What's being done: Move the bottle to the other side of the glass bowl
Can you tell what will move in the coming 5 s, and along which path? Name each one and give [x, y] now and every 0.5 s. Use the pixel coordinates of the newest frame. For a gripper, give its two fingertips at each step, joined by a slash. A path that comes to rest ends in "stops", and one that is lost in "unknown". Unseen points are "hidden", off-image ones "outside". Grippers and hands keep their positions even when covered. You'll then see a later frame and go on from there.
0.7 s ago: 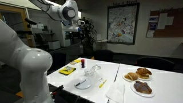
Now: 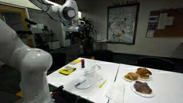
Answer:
gripper: [82, 43]/[74, 42] [83, 45]/[75, 44] [85, 51]/[78, 51] [88, 52]/[81, 54] [89, 52]/[82, 53] [87, 56]/[81, 56] [84, 58]/[78, 59] [84, 59]/[78, 60] [85, 59]/[79, 60] [87, 60]/[81, 62] [86, 61]/[80, 62]

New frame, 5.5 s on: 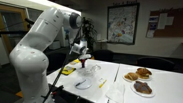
purple bottle with red cap: [83, 64] [85, 61] [91, 60] [97, 64] [100, 66] [103, 67] [106, 70] [107, 73] [107, 73] [107, 72] [106, 71]
gripper: [85, 62]/[81, 62] [86, 59]/[83, 59] [93, 58]/[89, 58] [99, 62]/[95, 62] [103, 65]/[99, 64] [106, 65]/[102, 65] [108, 67]/[104, 67] [109, 70]/[105, 70] [110, 70]/[104, 70] [105, 66]/[97, 66] [98, 59]/[91, 59]

